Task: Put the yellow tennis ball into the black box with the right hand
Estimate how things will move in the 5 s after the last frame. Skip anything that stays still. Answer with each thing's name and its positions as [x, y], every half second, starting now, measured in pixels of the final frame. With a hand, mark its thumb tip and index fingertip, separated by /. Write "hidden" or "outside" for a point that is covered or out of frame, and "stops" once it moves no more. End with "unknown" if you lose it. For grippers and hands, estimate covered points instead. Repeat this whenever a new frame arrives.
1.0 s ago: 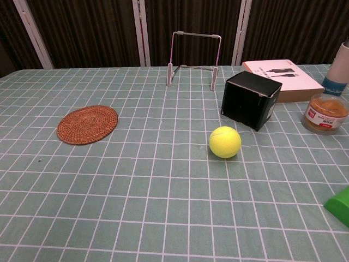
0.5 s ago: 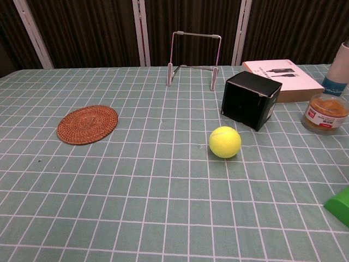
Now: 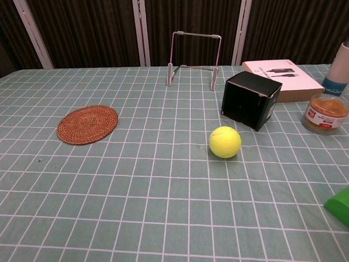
yellow tennis ball: [225, 142] [225, 142] [225, 142] [225, 142] [225, 142] [225, 142] [228, 139] [236, 132] [246, 126] [258, 117] [255, 109]
black box: [251, 100] [251, 100] [251, 100] [251, 100] [251, 100] [251, 100] [251, 100] [251, 100] [252, 99] [258, 98] [258, 97]
right robot hand: outside [285, 196]/[274, 209] [224, 187]/[206, 184] [198, 187]/[182, 181] [188, 181]/[172, 176] [193, 171]/[178, 167] [199, 160]/[185, 154] [212, 150]/[197, 141] [229, 140]/[215, 131] [248, 133]/[234, 125] [264, 128]/[249, 120]

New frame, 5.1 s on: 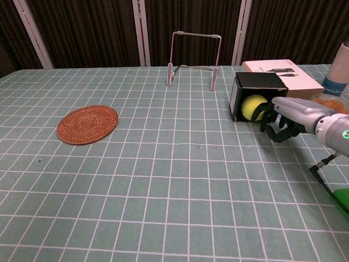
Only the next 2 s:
right robot hand: [267, 127]/[252, 120] [262, 125]/[245, 102] [281, 137]/[262, 98] [306, 150]/[286, 94] outside

